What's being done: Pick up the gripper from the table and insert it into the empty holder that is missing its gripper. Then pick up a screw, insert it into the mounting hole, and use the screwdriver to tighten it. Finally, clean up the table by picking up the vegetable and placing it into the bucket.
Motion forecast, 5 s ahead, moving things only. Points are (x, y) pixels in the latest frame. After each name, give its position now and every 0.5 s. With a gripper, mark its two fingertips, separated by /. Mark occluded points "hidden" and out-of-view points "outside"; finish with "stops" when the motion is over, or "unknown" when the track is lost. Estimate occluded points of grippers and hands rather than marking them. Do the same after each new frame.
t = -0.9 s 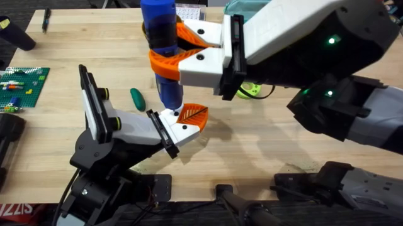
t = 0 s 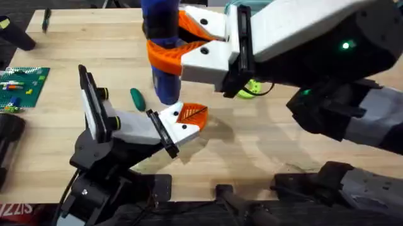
blue electric screwdriver: (163, 45) (164, 48) (164, 50) (167, 50) (167, 52) (167, 52) (166, 53) stops
right gripper: (149, 46)/(152, 19) (150, 51)/(152, 25) (150, 52)/(152, 27) (154, 53)/(156, 26) (154, 55)/(157, 28) (154, 55)/(157, 28) (153, 56)/(156, 29) (152, 58)/(155, 30) stops

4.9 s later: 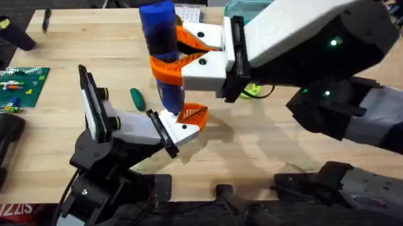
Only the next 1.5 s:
blue electric screwdriver: (164, 56) (164, 43) (164, 43) (173, 31)
right gripper: (151, 62)/(154, 33) (149, 47)/(154, 15) (150, 46)/(154, 14) (159, 35)/(164, 5)

